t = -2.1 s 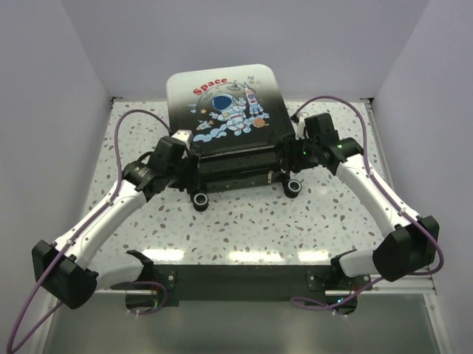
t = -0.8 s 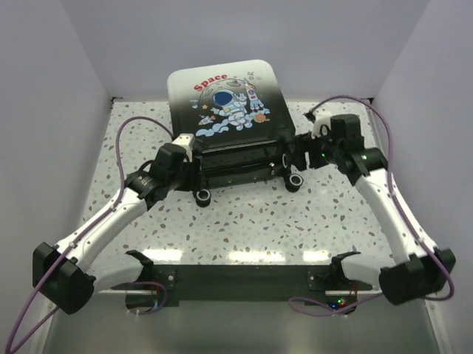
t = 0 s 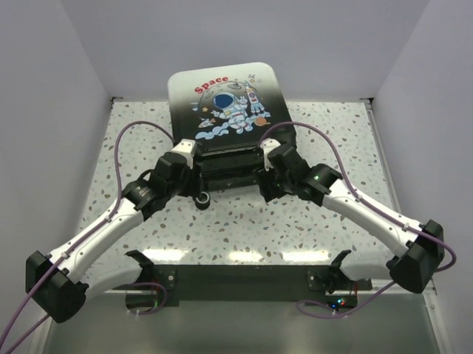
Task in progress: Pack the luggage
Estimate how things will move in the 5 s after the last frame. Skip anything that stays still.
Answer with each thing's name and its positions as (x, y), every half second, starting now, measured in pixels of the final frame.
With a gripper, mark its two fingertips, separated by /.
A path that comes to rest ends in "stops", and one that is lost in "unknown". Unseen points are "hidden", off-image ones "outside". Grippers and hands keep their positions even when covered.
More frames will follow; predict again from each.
space-print suitcase: (231, 128) (231, 130) (231, 131) (231, 131) (233, 133) (234, 133) (234, 133) (230, 134) (206, 141) (191, 145) (191, 145)
robot's left gripper: (187, 181)/(203, 184) (188, 183)/(204, 187) (188, 184)/(205, 187) (192, 186)/(207, 188) (205, 193)/(220, 199) (225, 209)/(225, 209) (214, 202)/(229, 220) (173, 162)/(198, 170) (161, 158)/(185, 167) (217, 183)/(206, 214) (213, 196)/(195, 222)
robot's right gripper: (262, 192)/(275, 184) (261, 182)/(275, 177) (269, 185)/(274, 183) (277, 180)/(278, 180) (287, 175)/(288, 174) (288, 153)/(310, 138) (304, 112)/(320, 107) (279, 116)/(287, 113) (237, 104)/(245, 100) (276, 88)/(295, 83) (295, 155)/(314, 146)

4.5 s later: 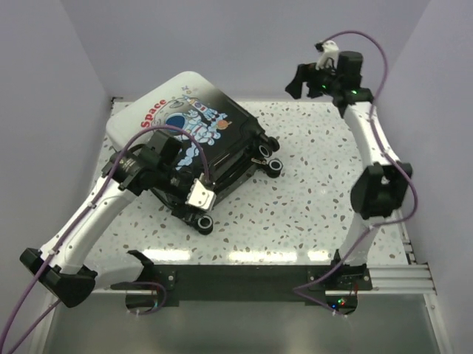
robot's left gripper: (217, 185)/(205, 215) (213, 196)/(195, 222) (211, 201)/(193, 227) (212, 200)/(196, 225) (214, 192)/(202, 219) (213, 189)/(203, 217) (214, 191)/(202, 218) (216, 189)/(202, 215) (212, 199)/(204, 213) stops
robot's right gripper: (283, 89)/(303, 85) (295, 157)/(314, 148) (271, 155)/(288, 143) (261, 148)/(275, 135) (260, 143)/(266, 137) (266, 140)/(272, 134) (267, 141)/(274, 135) (267, 138)/(273, 132) (287, 149)/(306, 139) (281, 170)/(293, 165) (262, 172)/(273, 166)

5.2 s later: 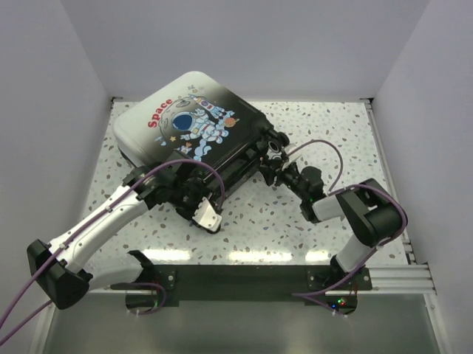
space-print suitcase: (195, 145) (194, 145) (194, 145) (194, 145) (194, 145) (200, 147) (206, 146) (213, 139) (216, 133) (217, 127) (216, 126)
robot's left gripper: (212, 200)/(204, 214) (211, 199)/(204, 213) (215, 200)/(207, 215) (215, 200)/(207, 215) (214, 198)/(207, 213) (214, 203)/(207, 218) (218, 203)/(211, 218) (218, 193)/(213, 209) (207, 177)/(203, 194) (201, 173)/(198, 189) (158, 151)/(162, 168)
robot's right gripper: (259, 167)/(269, 160) (256, 168)/(265, 161) (260, 162)/(269, 156) (257, 161)/(265, 154) (262, 159)/(263, 158) (267, 167)/(267, 166) (272, 171)/(273, 171) (279, 165)/(280, 165) (287, 155)/(287, 155) (288, 152)/(288, 152) (270, 173)/(271, 173)

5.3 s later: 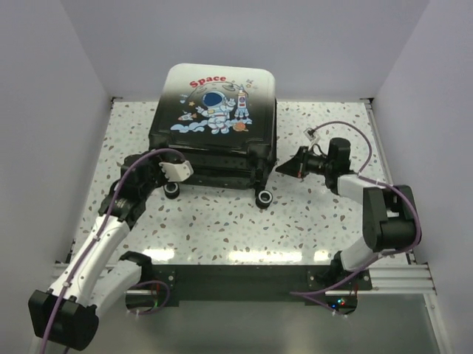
space-print suitcase: (214, 128) (215, 126) (214, 125) (190, 130) (173, 136) (166, 139) (168, 140) (167, 139) (163, 131) (171, 129) (201, 135)
robot's left gripper: (148, 154)/(156, 169) (145, 151)/(154, 165) (154, 138)/(174, 159) (182, 157)/(198, 180) (159, 164)/(180, 183) (148, 185)/(165, 201) (152, 187)/(161, 198) (143, 185)/(152, 196) (137, 169)/(147, 180) (137, 168)/(145, 181) (150, 169)/(156, 183)
robot's right gripper: (277, 168)/(277, 168) (277, 141)/(277, 141) (272, 133)/(273, 133) (237, 153)/(238, 152) (216, 171)/(216, 171) (216, 172)/(217, 171) (229, 168)/(230, 168) (251, 139)/(251, 139) (240, 121)/(240, 121) (253, 136)/(254, 135) (289, 179)/(289, 179)

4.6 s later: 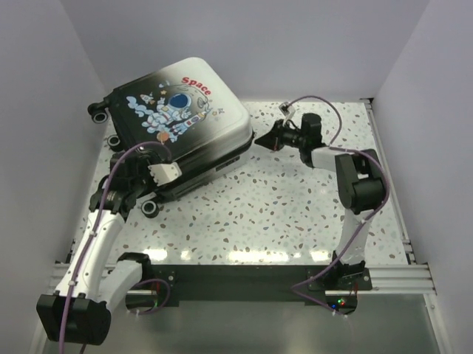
space-print suitcase: (174, 131) (205, 136) (218, 133) (214, 125) (211, 121) (209, 120) (208, 120) (207, 121) (203, 123) (197, 128) (191, 133)
robot's left gripper: (138, 169)/(145, 182) (151, 167)/(157, 182) (154, 155)/(162, 170) (150, 155)/(160, 170) (147, 154)/(154, 166) (147, 154)/(154, 167) (146, 155)/(154, 167) (137, 147)/(158, 164) (113, 123)/(142, 129) (117, 123)/(143, 127) (130, 91)/(149, 101)
robot's right gripper: (257, 140)/(257, 140) (291, 181)/(291, 181) (294, 158)/(294, 158) (289, 136)/(289, 136) (279, 118)/(279, 118) (264, 104)/(265, 103) (256, 98)/(257, 97) (261, 97)/(274, 93) (259, 94)/(272, 90) (260, 124)/(273, 116) (246, 162)/(256, 148)

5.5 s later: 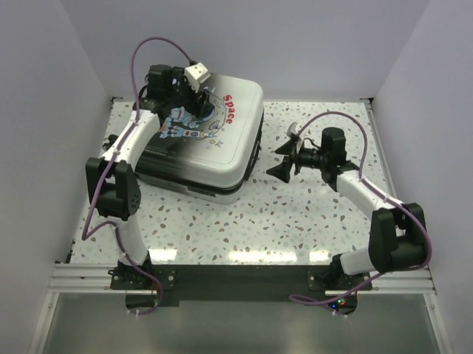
space-print suitcase: (193, 134) (193, 134) (195, 135) (233, 142) (213, 135) (195, 131) stops
robot's left gripper: (202, 95)/(214, 108) (121, 93)/(141, 98) (132, 118)/(148, 124) (182, 110)/(195, 120) (117, 67)/(139, 78) (160, 139)/(174, 161) (180, 185)/(185, 209) (185, 190)/(188, 212) (185, 187)/(189, 210) (192, 191)/(194, 212) (210, 196)/(210, 215)
robot's right gripper: (265, 172)/(273, 153) (268, 162)/(279, 147) (272, 168)/(282, 150) (286, 188)/(294, 165) (255, 198)/(258, 174) (218, 193)/(220, 170) (246, 185)/(253, 177) (230, 183)/(237, 176) (224, 179)/(231, 174) (228, 172)/(229, 171) (229, 173)/(229, 173)

